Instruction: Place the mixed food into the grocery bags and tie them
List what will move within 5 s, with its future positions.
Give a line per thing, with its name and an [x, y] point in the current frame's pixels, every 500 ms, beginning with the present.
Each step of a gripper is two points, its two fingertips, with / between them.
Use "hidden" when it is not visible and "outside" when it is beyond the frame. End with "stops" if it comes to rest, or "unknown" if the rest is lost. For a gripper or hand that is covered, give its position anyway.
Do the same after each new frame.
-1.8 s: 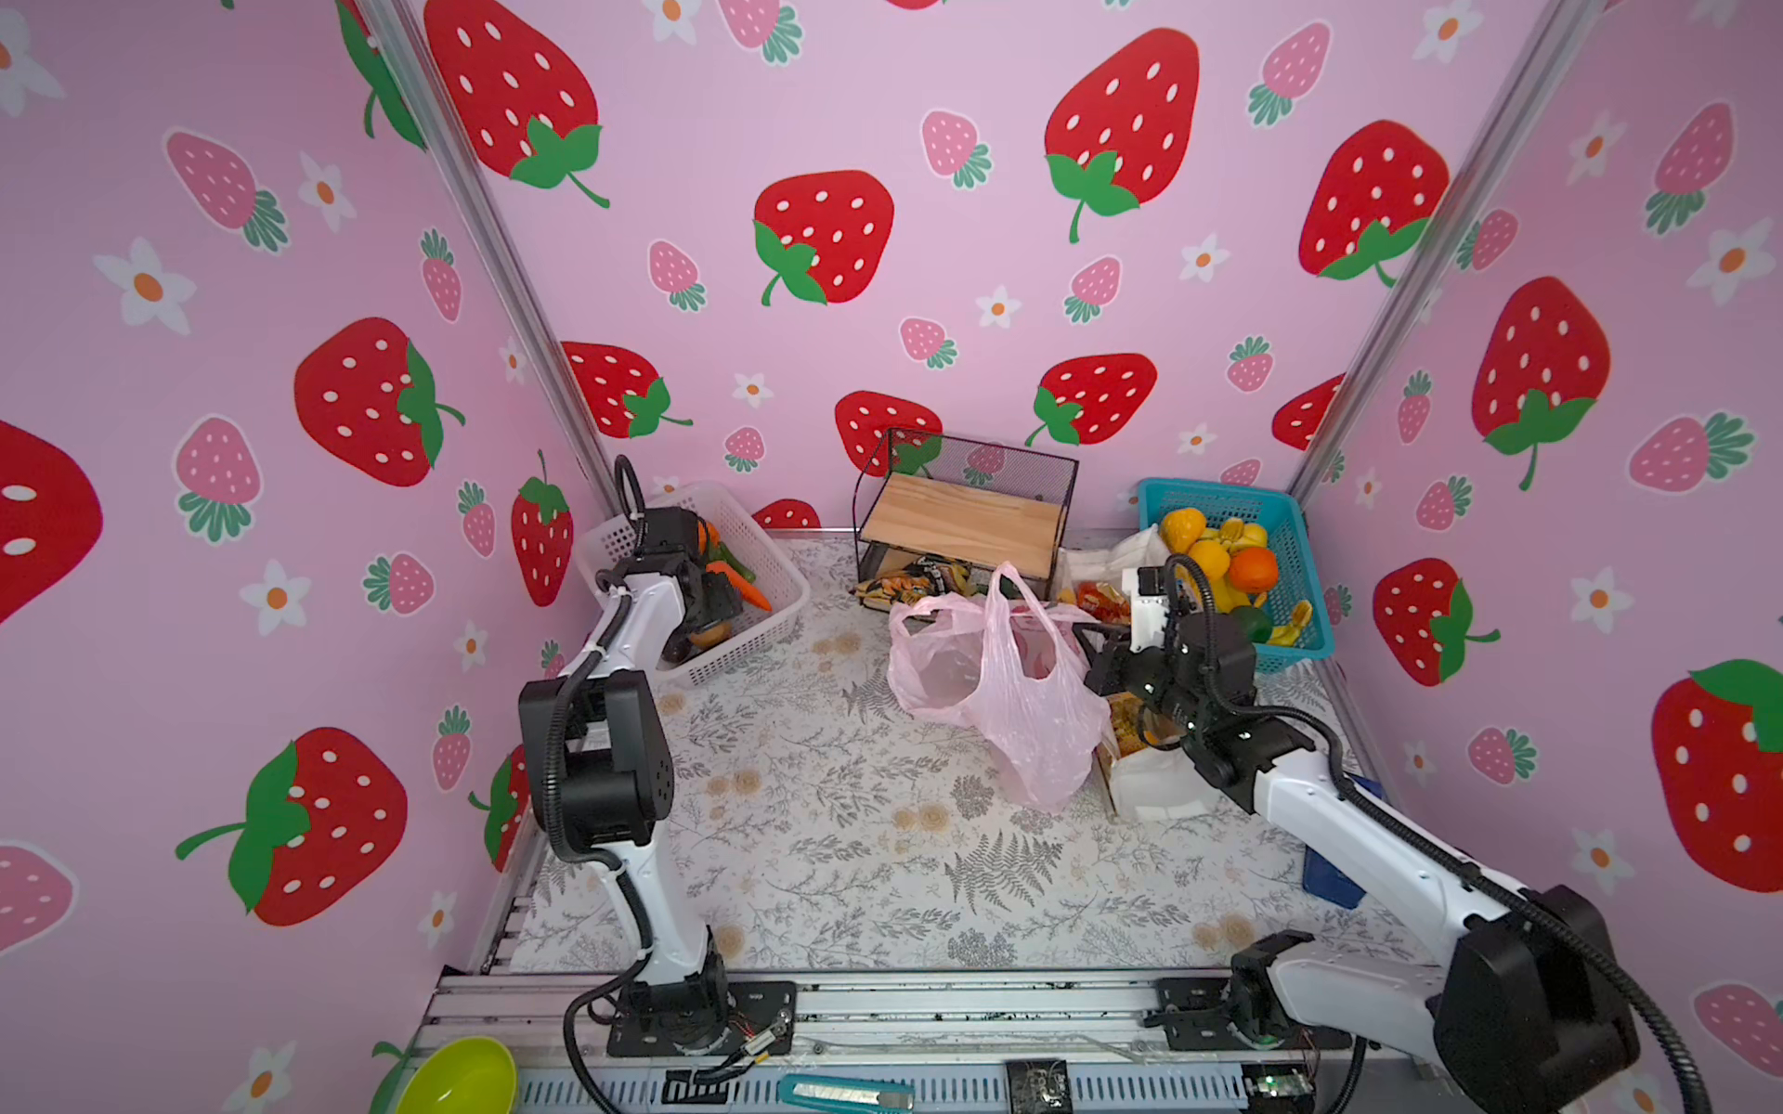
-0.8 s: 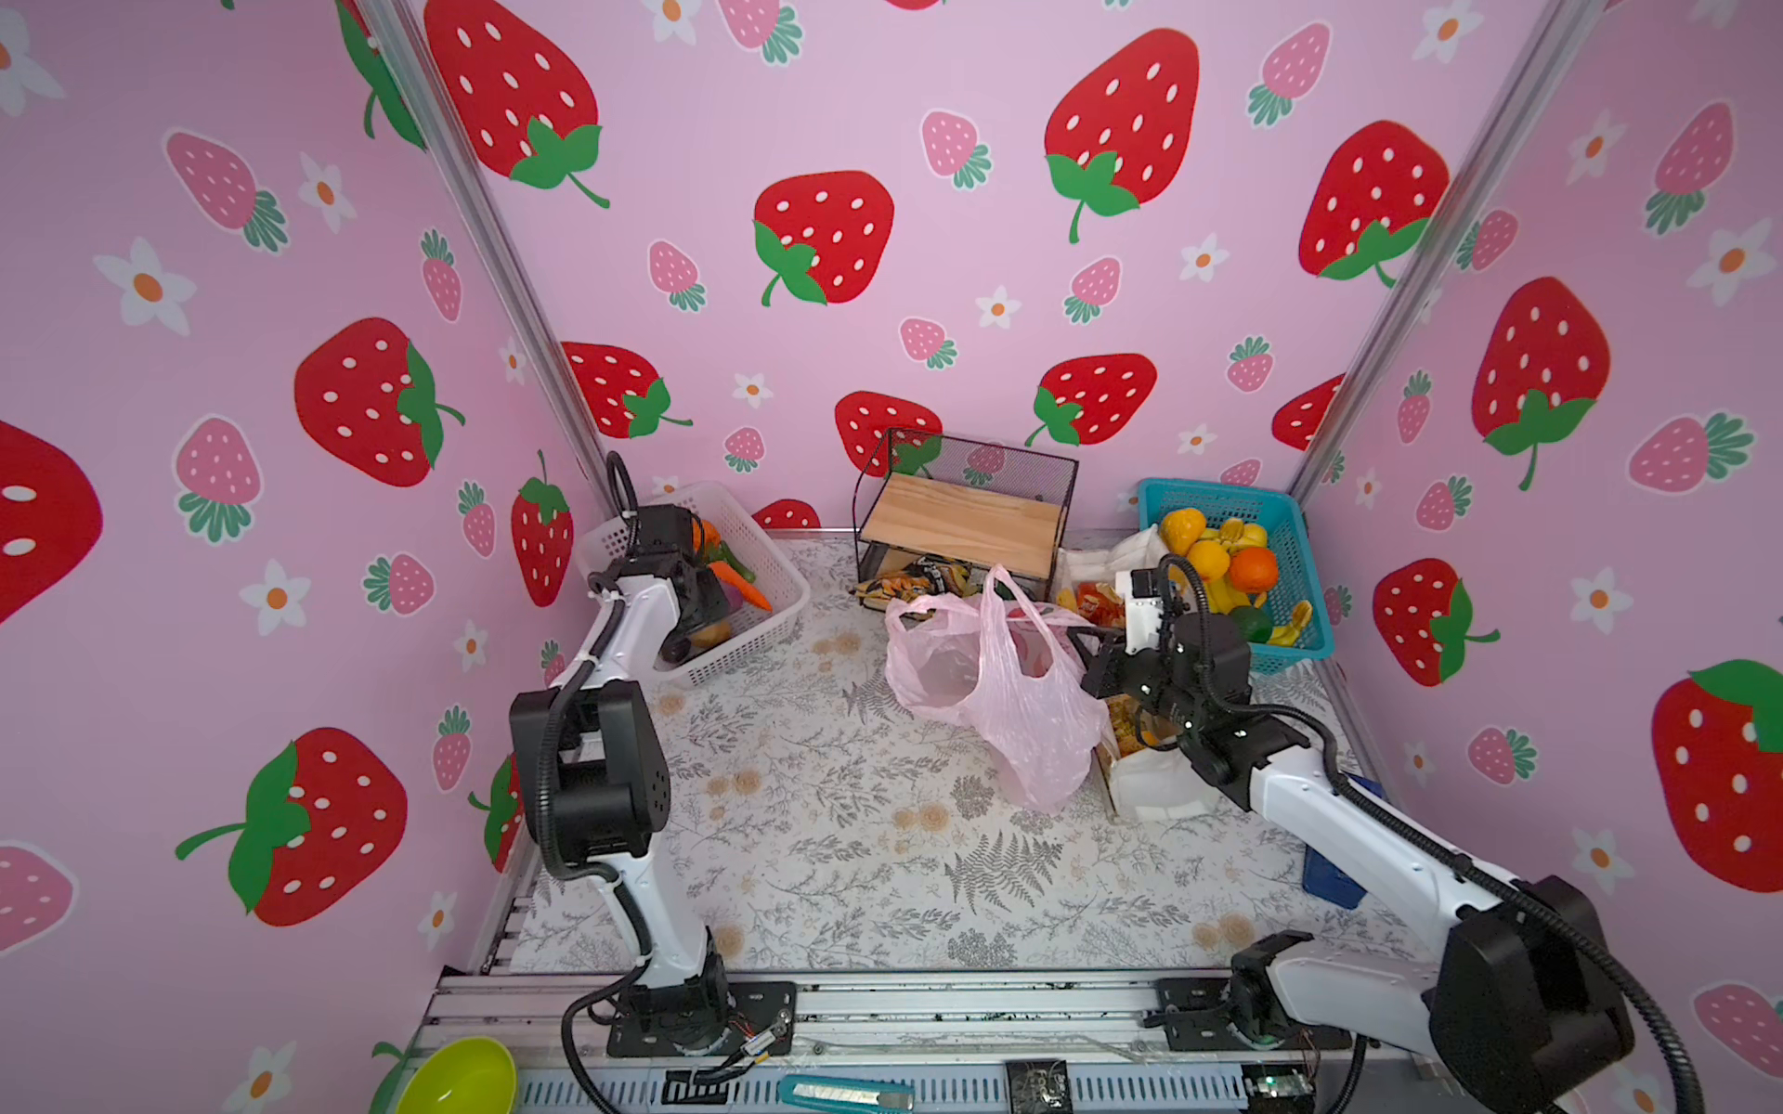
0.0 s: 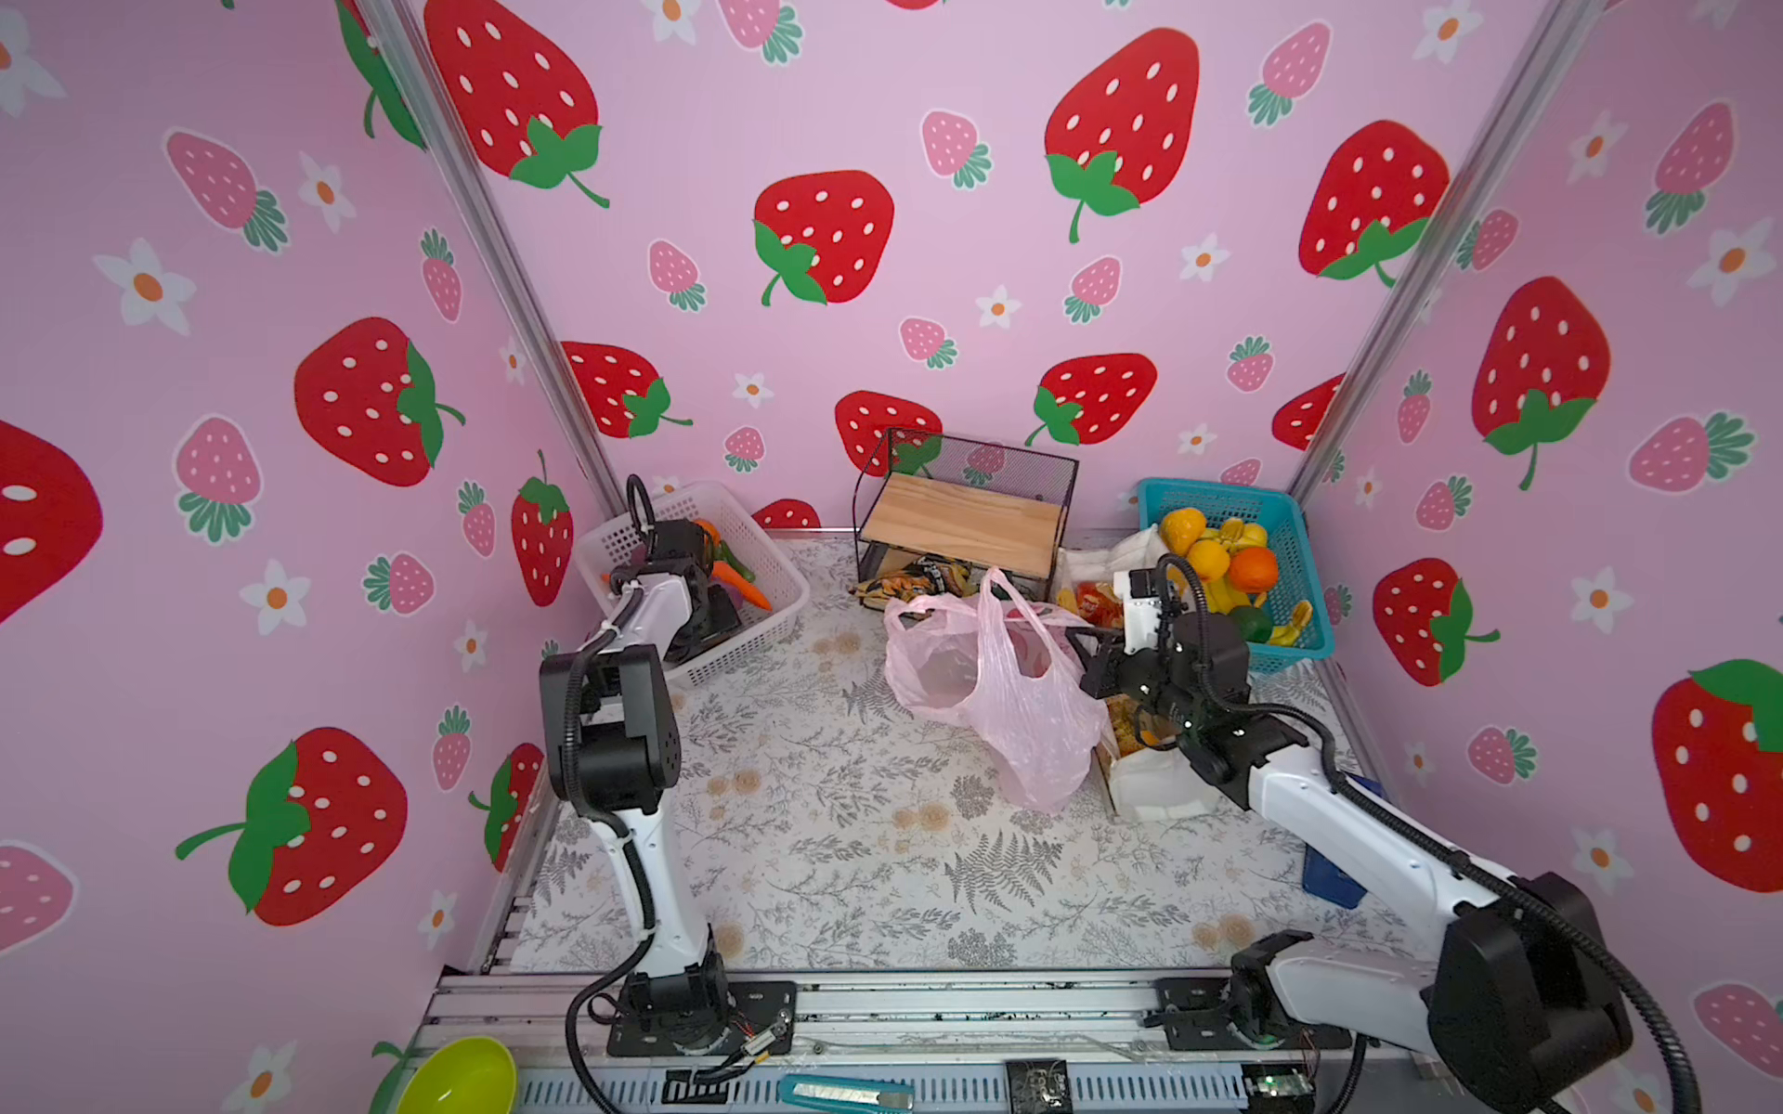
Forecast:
brown potato: hidden hidden hidden hidden hidden [808, 657] [910, 671] hidden hidden [967, 677] [967, 677]
robot's left gripper: [688, 643]/[726, 626] [701, 640]/[716, 633] [680, 640]/[721, 620] [687, 636]/[720, 621] [683, 627]/[709, 614] [754, 653]/[784, 641] [891, 685]/[922, 689] [929, 681]/[965, 688] [901, 659]/[950, 671] [728, 639]/[782, 619] [655, 621]/[699, 592]

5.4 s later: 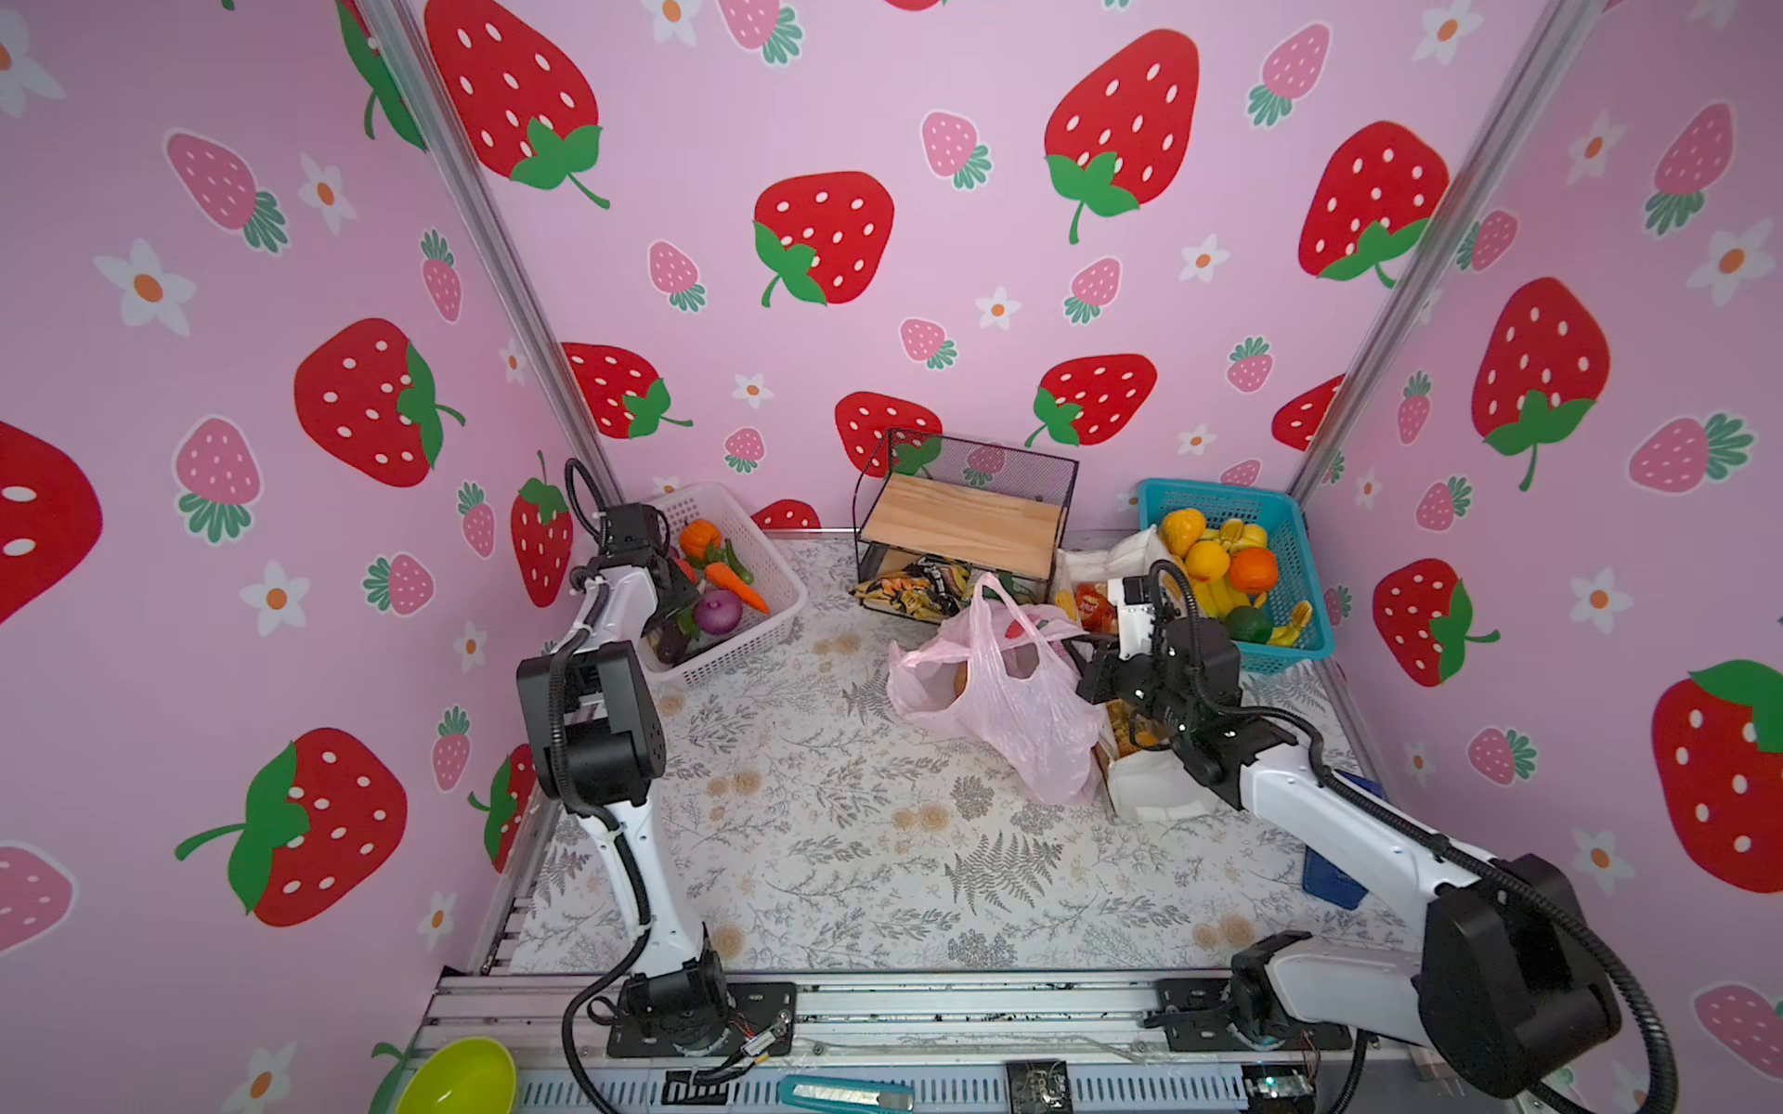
large leafy carrot: [641, 593] [641, 593] [641, 593] hidden hidden [863, 730] [911, 722] [905, 716] [853, 733] [865, 747] [903, 721]
robot's left gripper: [649, 616]/[679, 594] [651, 621]/[681, 602] [655, 616]/[675, 603] [660, 586]/[679, 573] [790, 671]/[813, 664] [867, 776]/[886, 778] [916, 744]/[932, 746] [898, 755]/[915, 759] [839, 747]/[857, 763] [821, 757]/[829, 783] [849, 706]/[852, 732]

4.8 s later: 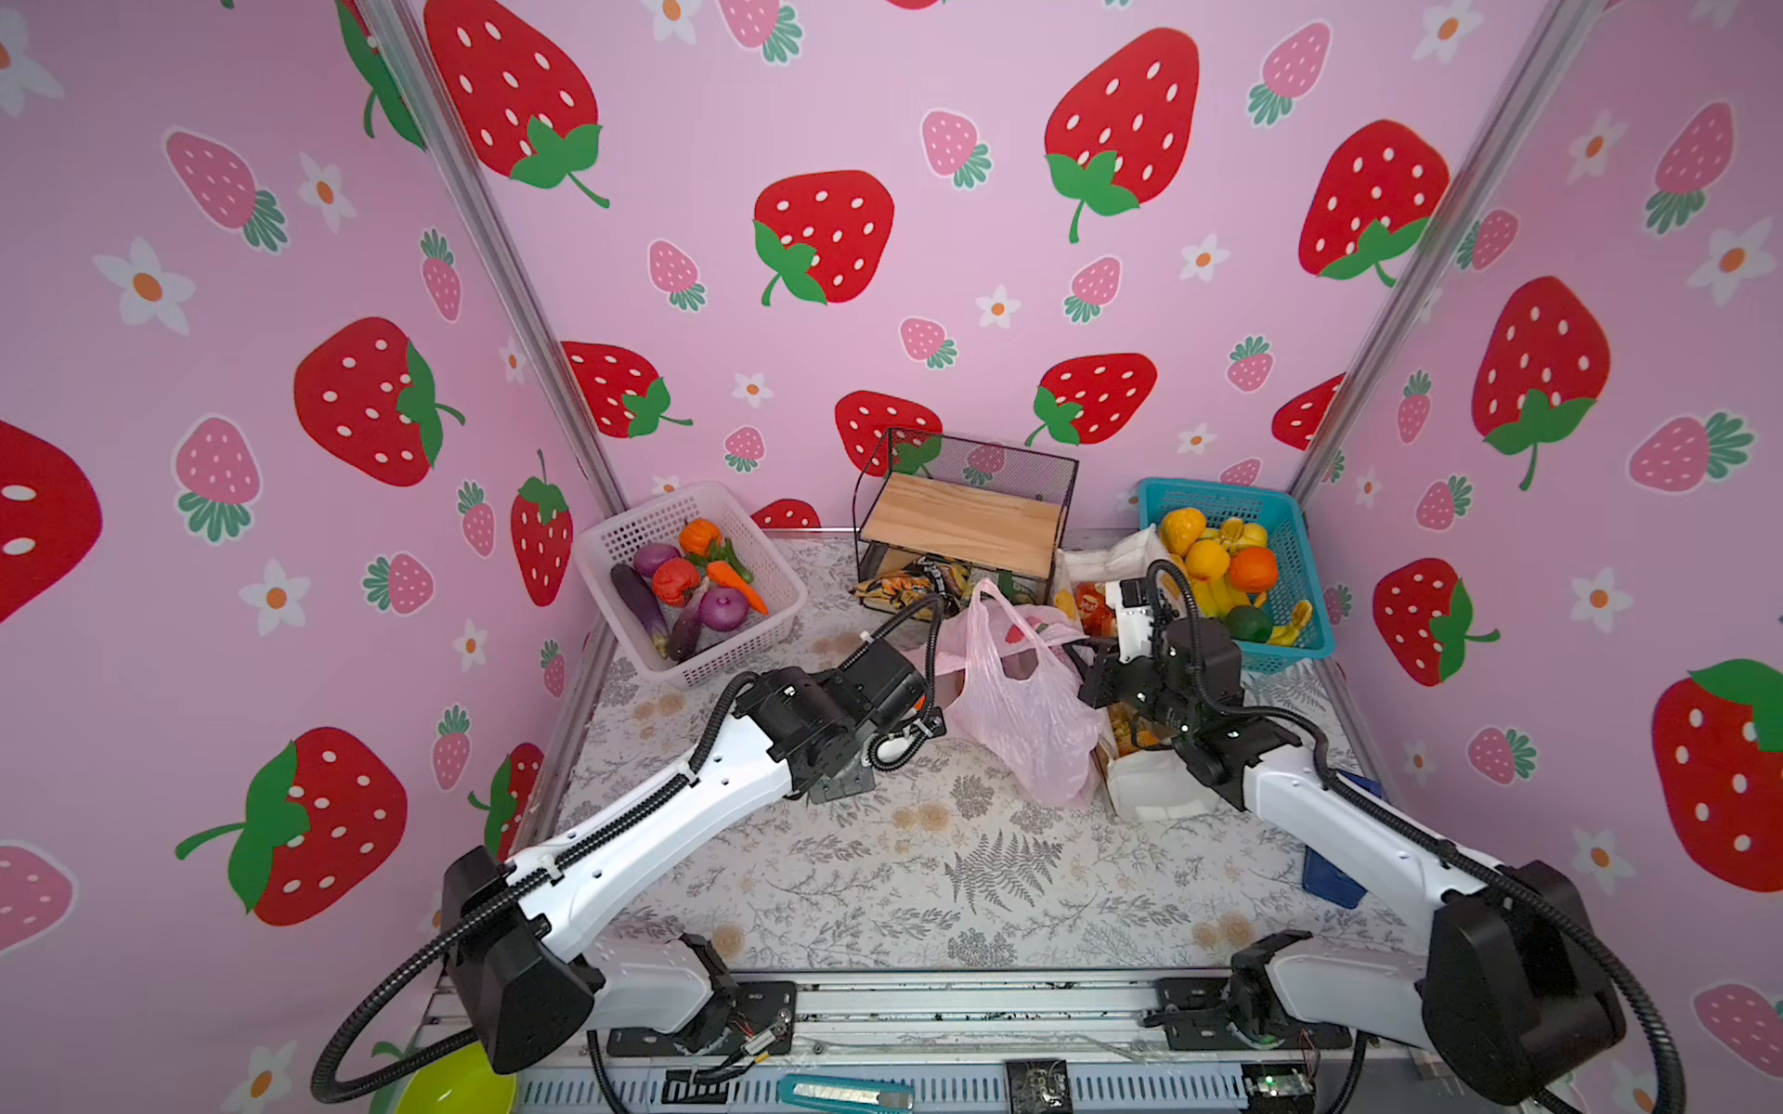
large leafy carrot: [903, 721] hidden hidden hidden [933, 699] [936, 696] [944, 682] [944, 688] [984, 746] hidden hidden
robot's left gripper: [835, 734]/[840, 761] [896, 692]/[896, 717] [934, 659]/[931, 702] [925, 667]/[941, 716] [829, 702]/[875, 728] [861, 690]/[901, 688] [892, 636]/[921, 639] [924, 634]/[924, 634] [931, 625]/[932, 625] [927, 641]/[927, 641] [873, 631]/[903, 620]
robot's right gripper: [1065, 642]/[1065, 642] [1062, 644]/[1063, 644] [1060, 643]/[1060, 643] [1063, 642]/[1063, 642] [1064, 641]/[1064, 641] [1064, 641]/[1064, 641] [1063, 641]/[1064, 641] [1063, 642]/[1064, 642] [1088, 616]/[1089, 615] [1069, 643]/[1070, 643] [1076, 642]/[1076, 642]

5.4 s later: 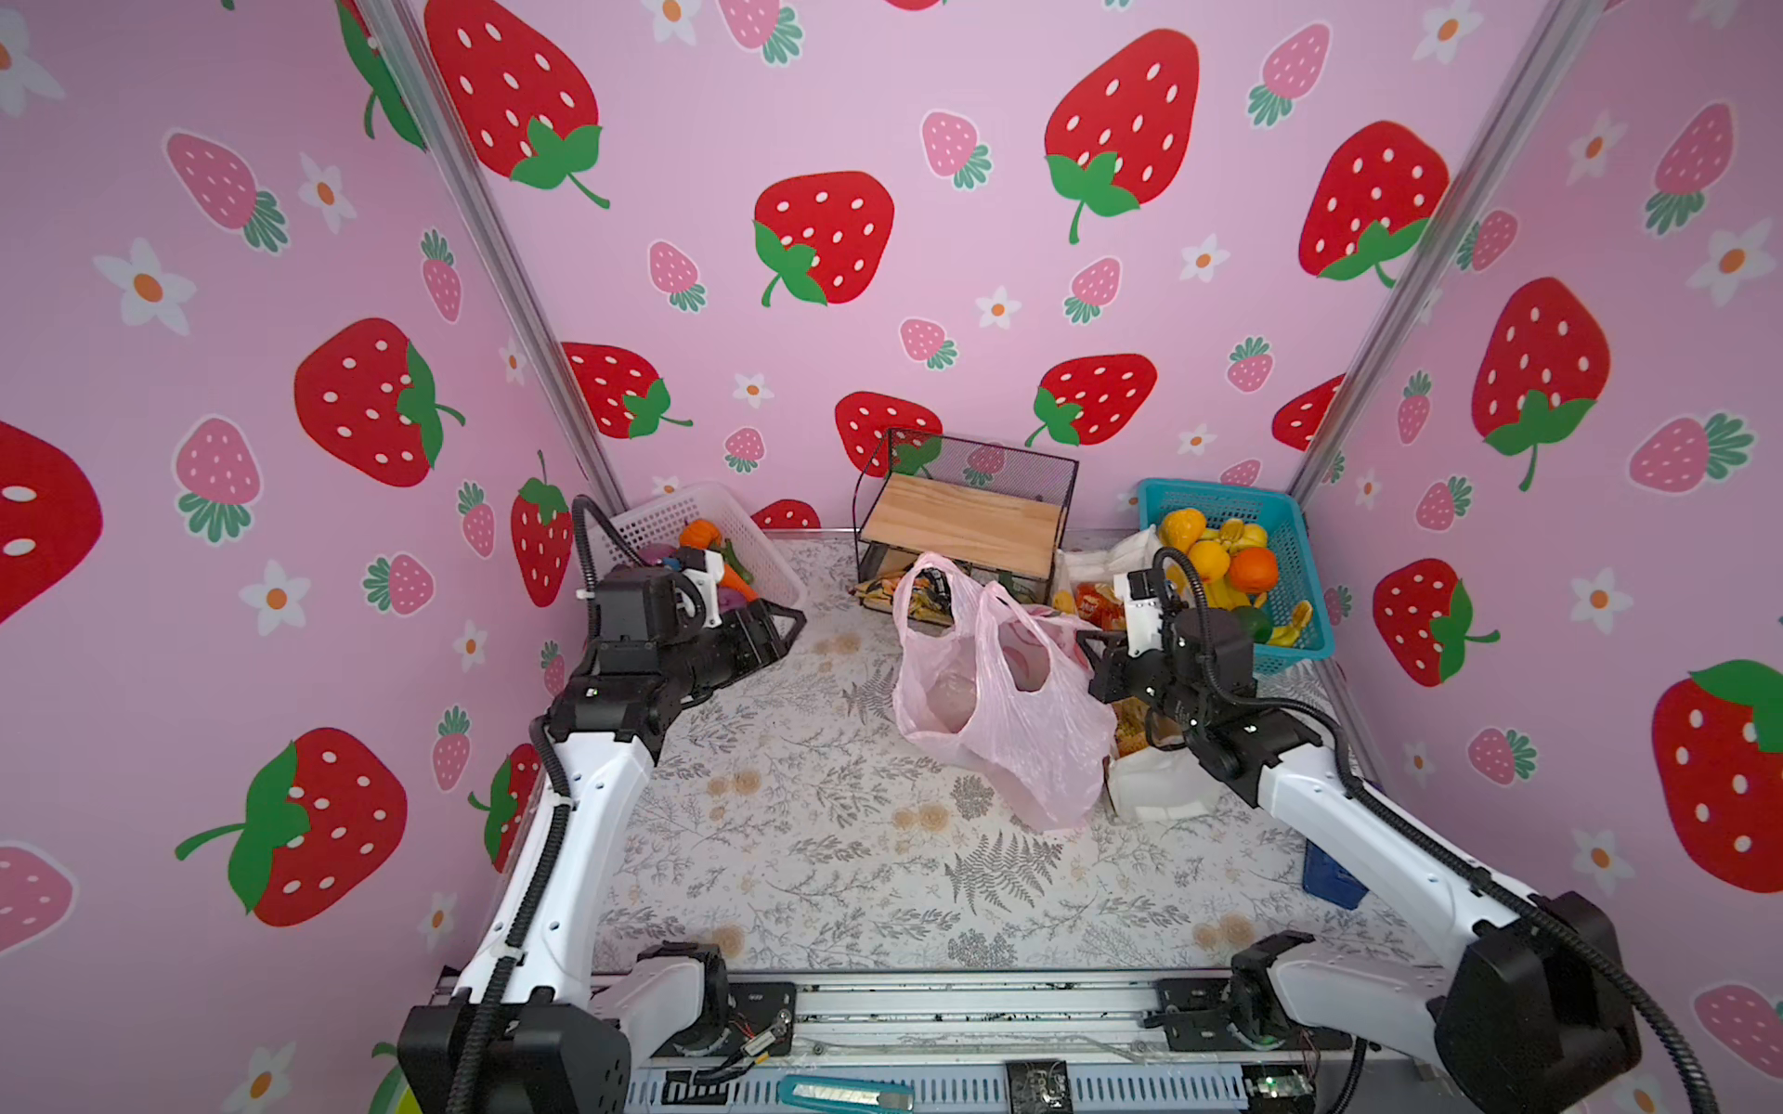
red tomato: hidden [674, 582] [674, 582] [674, 582] [674, 582] hidden [894, 705] [919, 695] hidden [950, 730] hidden
robot's left gripper: [765, 638]/[802, 618] [655, 592]/[699, 555] [656, 590]/[694, 556] [668, 600]/[701, 570] [675, 594]/[703, 566] [692, 594]/[724, 563] [819, 700]/[859, 696] [903, 702]/[945, 704] [942, 704]/[987, 709] [934, 698]/[986, 710] [849, 688]/[886, 686]

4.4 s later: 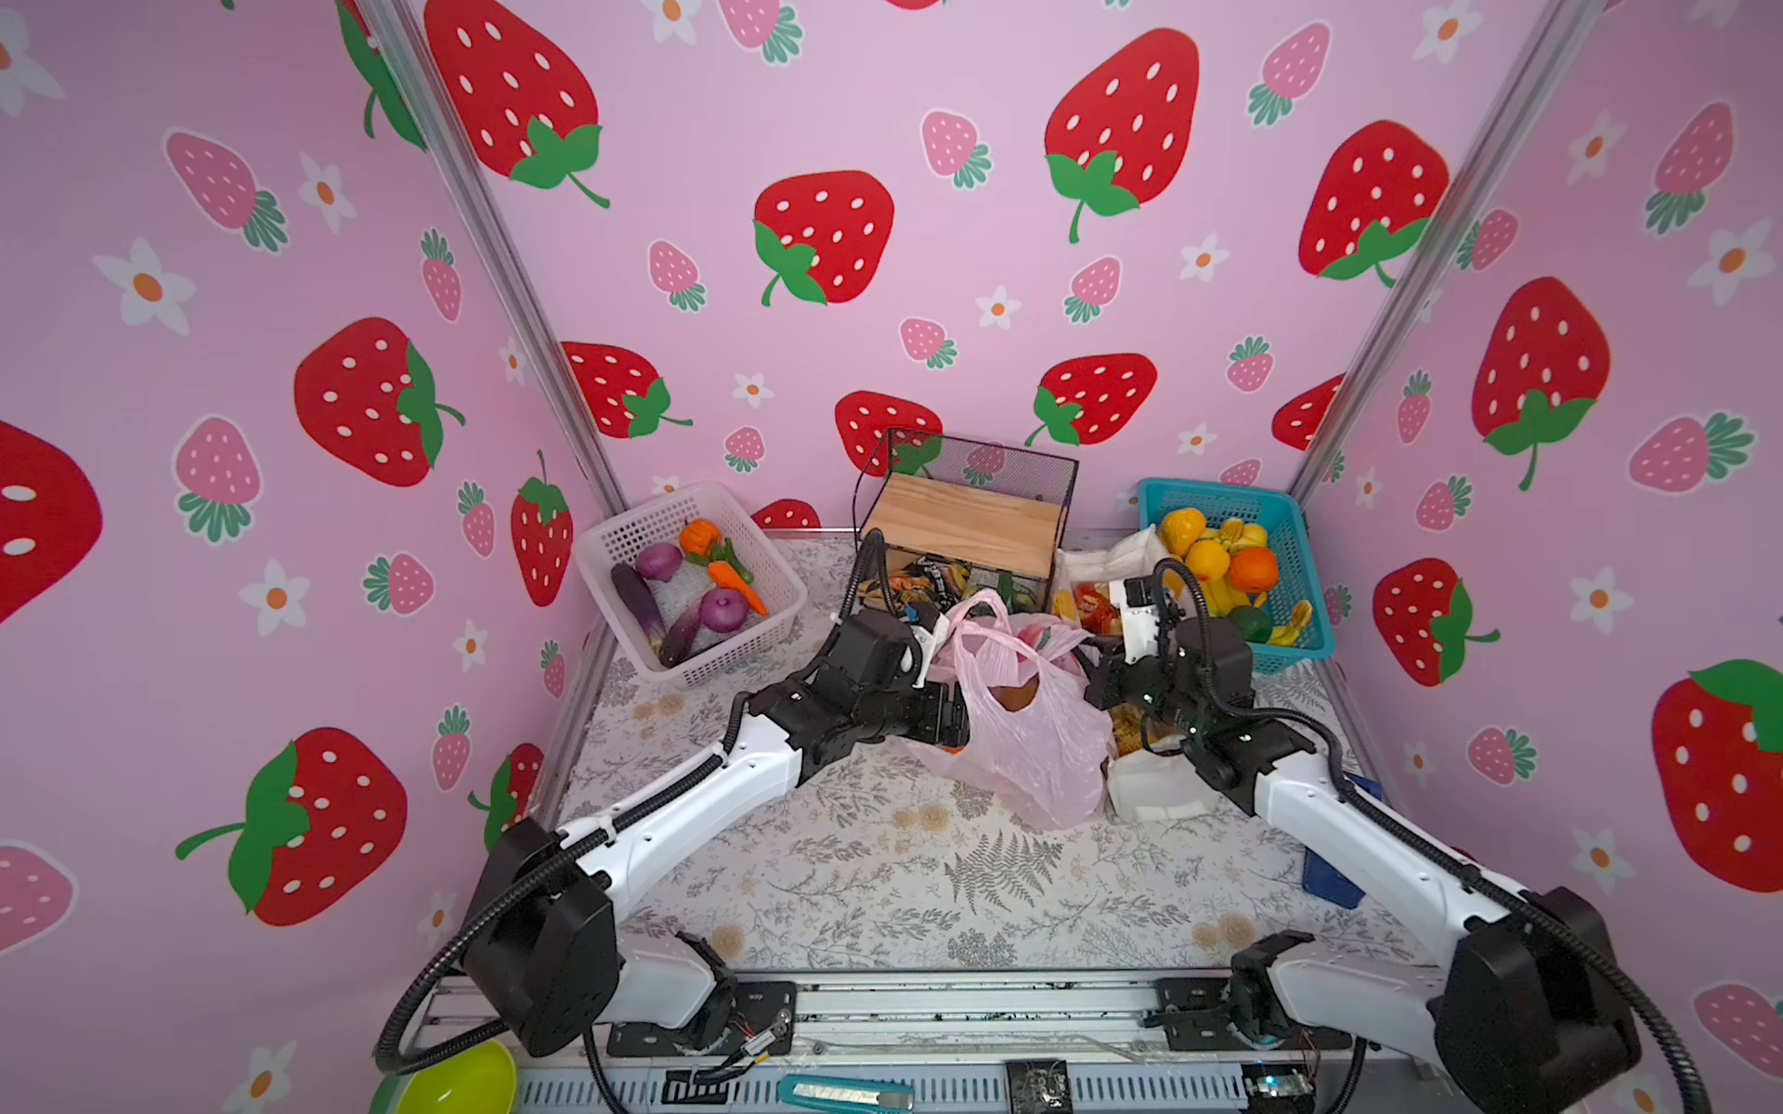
purple onion: [722, 607] [722, 607] hidden hidden [720, 606] [710, 598] [708, 596] hidden hidden hidden [831, 677]
robot's left gripper: [936, 699]/[988, 711] [867, 689]/[905, 691] [735, 632]/[785, 604] [683, 604]/[740, 585] [711, 627]/[755, 615] [703, 594]/[735, 584] [677, 588]/[730, 571] [684, 605]/[735, 590] [686, 603]/[729, 590] [681, 575]/[728, 553] [791, 695]/[848, 699]

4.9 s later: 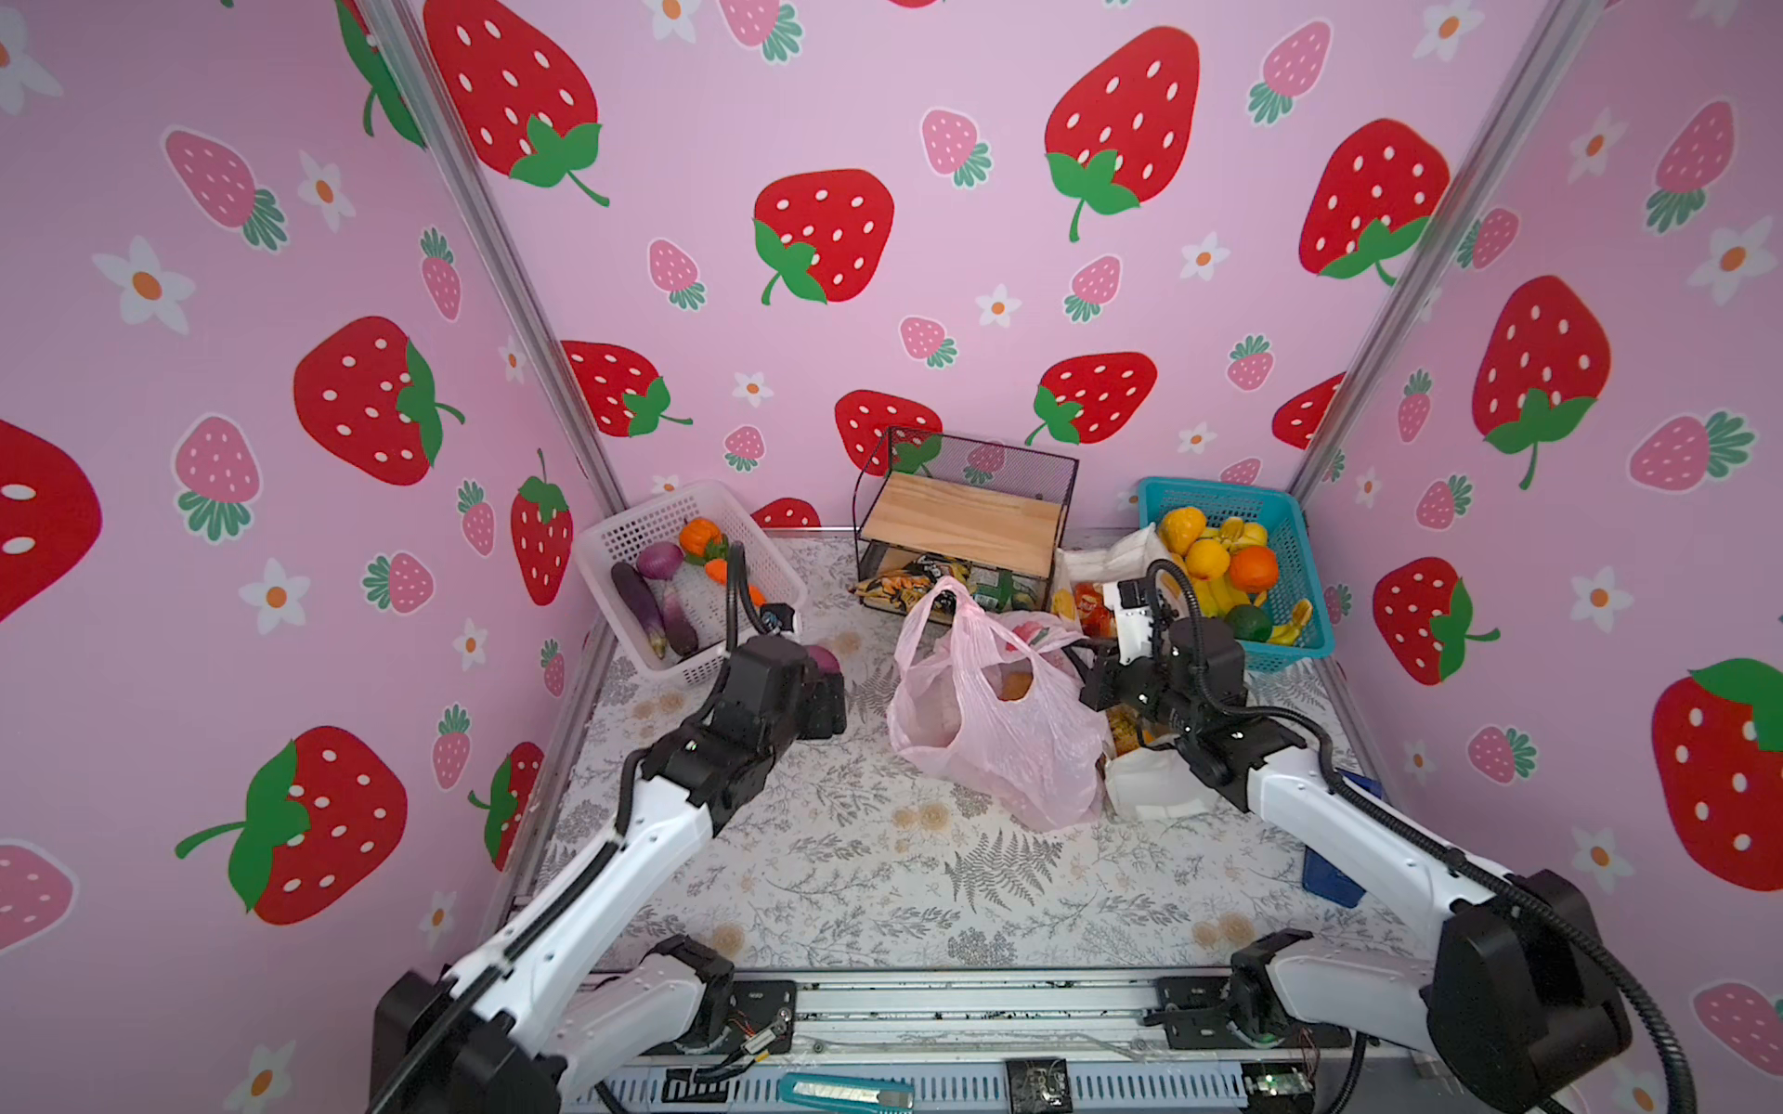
purple onion: [813, 668] [902, 713] [942, 704] hidden hidden hidden hidden hidden hidden hidden hidden
robot's left gripper: [783, 684]/[839, 683] [877, 721]/[925, 743] [943, 702]/[985, 725] [941, 687]/[989, 714] [843, 679]/[882, 686] [693, 607]/[730, 581] [712, 592]/[744, 572] [726, 587]/[747, 575] [729, 588]/[747, 577] [724, 580]/[737, 572] [716, 546]/[733, 539]

